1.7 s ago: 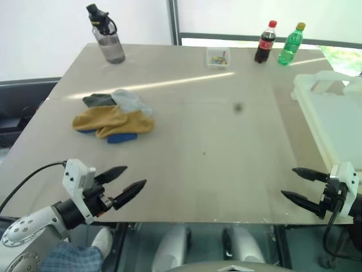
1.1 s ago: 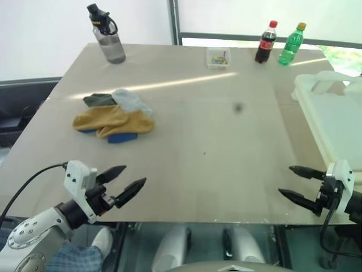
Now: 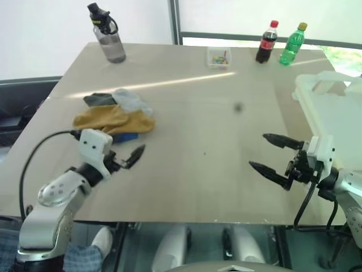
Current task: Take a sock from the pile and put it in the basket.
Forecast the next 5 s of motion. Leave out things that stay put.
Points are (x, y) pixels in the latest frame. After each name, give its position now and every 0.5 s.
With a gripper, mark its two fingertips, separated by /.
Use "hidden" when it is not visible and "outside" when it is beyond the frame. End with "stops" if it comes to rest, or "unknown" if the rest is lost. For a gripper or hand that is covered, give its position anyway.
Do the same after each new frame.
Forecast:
mustard yellow sock: (101, 117) (98, 115) (95, 114) (95, 113) (109, 116) (109, 115) (109, 114) (106, 113) (119, 110) (140, 108) (146, 118)
mustard yellow sock: (127, 124) (123, 123) (119, 122) (119, 121) (135, 121) (136, 121) (135, 120) (131, 119) (139, 116) (155, 115) (162, 126)
blue sock: (96, 119) (93, 118) (91, 116) (91, 115) (100, 115) (100, 115) (100, 114) (99, 114) (99, 114) (101, 114) (102, 114)
blue sock: (122, 129) (118, 128) (114, 127) (114, 126) (131, 125) (130, 125) (130, 124) (127, 123) stops
left gripper: (118, 136)/(145, 145) (114, 130)/(133, 137) (110, 124)/(122, 128) (110, 119)/(116, 121) (126, 117)/(132, 119) (116, 117)/(134, 122) (116, 117)/(135, 122) (118, 115)/(129, 118) (131, 110)/(136, 112) (147, 105)/(151, 107) (151, 114)/(158, 117)

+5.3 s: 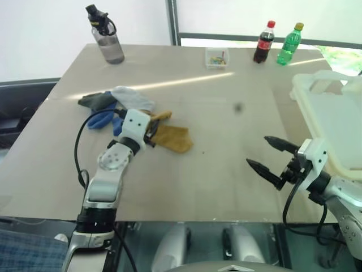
mustard yellow sock: (147, 120) (156, 119) (193, 128) (226, 149) (228, 156) (230, 159) (230, 159) (229, 160) (223, 161) (223, 157) (223, 157)
left gripper: (147, 114)/(159, 120) (161, 117)/(165, 119) (199, 124)/(202, 127) (226, 153)/(229, 156) (206, 142)/(211, 147) (196, 137)/(202, 144) (206, 136)/(211, 143) (205, 148)/(209, 153) (198, 166)/(200, 168) (194, 157)/(204, 164) (190, 158)/(205, 169)
right gripper: (264, 137)/(245, 159) (262, 137)/(244, 159) (261, 137)/(243, 159) (261, 137)/(242, 159) (260, 137)/(242, 159) (258, 143)/(242, 166) (255, 162)/(243, 181) (248, 170)/(244, 175) (252, 156)/(250, 162) (249, 156)/(246, 164) (256, 147)/(247, 169)

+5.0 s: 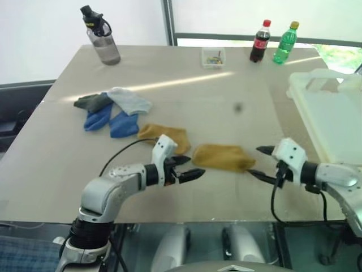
mustard yellow sock: (166, 138) (167, 137) (167, 136) (167, 131) (195, 133) (223, 151) (229, 159) stops
left gripper: (191, 159)/(205, 171) (185, 152)/(196, 161) (181, 148)/(187, 153) (180, 139)/(183, 141) (209, 126)/(211, 129) (233, 147)/(236, 150) (239, 150)/(245, 161) (202, 134)/(210, 139) (200, 137)/(204, 140) (202, 141)/(204, 143) (208, 143)/(210, 145)
right gripper: (256, 148)/(247, 171) (255, 141)/(246, 164) (254, 138)/(243, 161) (253, 135)/(242, 159) (252, 136)/(240, 159) (253, 134)/(241, 158) (251, 135)/(239, 158) (247, 146)/(236, 169) (244, 153)/(236, 177) (243, 156)/(236, 182) (243, 160)/(238, 181)

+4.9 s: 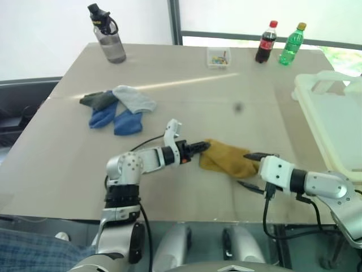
mustard yellow sock: (231, 158) (232, 159) (231, 158) (231, 157) (230, 146) (231, 151) (229, 154) (229, 152) (229, 154) (228, 156) (227, 156)
left gripper: (208, 143)/(210, 145) (207, 144)/(209, 146) (206, 145)/(208, 147) (206, 146)/(208, 147) (206, 139)/(209, 140) (205, 148)/(208, 149) (205, 152)/(208, 153) (204, 150)/(207, 151) (206, 153)/(208, 155) (204, 149)/(206, 151) (205, 147)/(207, 149)
right gripper: (243, 156)/(236, 181) (244, 178)/(244, 180) (244, 164)/(243, 181) (244, 170)/(245, 175) (250, 152)/(252, 158) (255, 151)/(256, 156) (252, 153)/(254, 157) (250, 149)/(252, 153) (248, 155)/(249, 160) (243, 165)/(243, 171) (238, 168)/(239, 173)

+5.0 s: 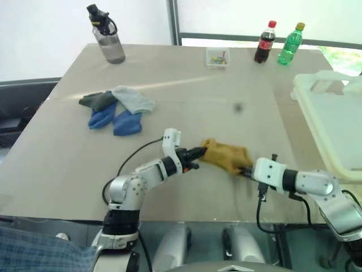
left gripper: (205, 147)/(207, 149) (206, 148)/(208, 149) (207, 149)/(209, 150) (206, 149)/(208, 151) (190, 143)/(192, 145) (201, 141)/(203, 142) (216, 134)/(218, 135) (230, 135)/(232, 137) (212, 141)/(214, 142) (197, 148)/(200, 150) (205, 148)/(207, 151)
right gripper: (238, 168)/(239, 173) (248, 158)/(248, 164) (243, 141)/(240, 155) (243, 148)/(239, 162) (244, 150)/(239, 164) (243, 150)/(238, 164) (241, 150)/(236, 164) (240, 150)/(234, 164) stops

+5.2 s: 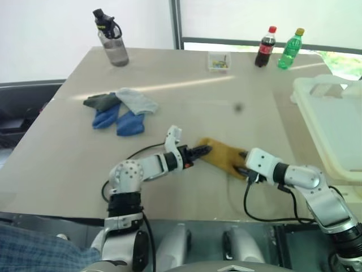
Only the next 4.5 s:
mustard yellow sock: (226, 159) (226, 159) (233, 163) (236, 163) (235, 163) (235, 164) (234, 164) (233, 164) (231, 163) (229, 162)
mustard yellow sock: (226, 158) (226, 158) (232, 160) (234, 160) (233, 161) (234, 162) (233, 162) (231, 162) (229, 161) (227, 160)
left gripper: (210, 146)/(212, 148) (210, 146)/(212, 148) (223, 156)/(225, 158) (227, 158)/(229, 165) (224, 146)/(230, 169) (220, 147)/(237, 156) (221, 139)/(233, 143) (226, 142)/(235, 145) (224, 145)/(229, 148) (203, 138)/(206, 139)
right gripper: (239, 154)/(233, 167) (238, 154)/(232, 167) (236, 154)/(230, 167) (237, 153)/(231, 167) (240, 149)/(234, 165) (241, 144)/(235, 158) (244, 151)/(240, 165) stops

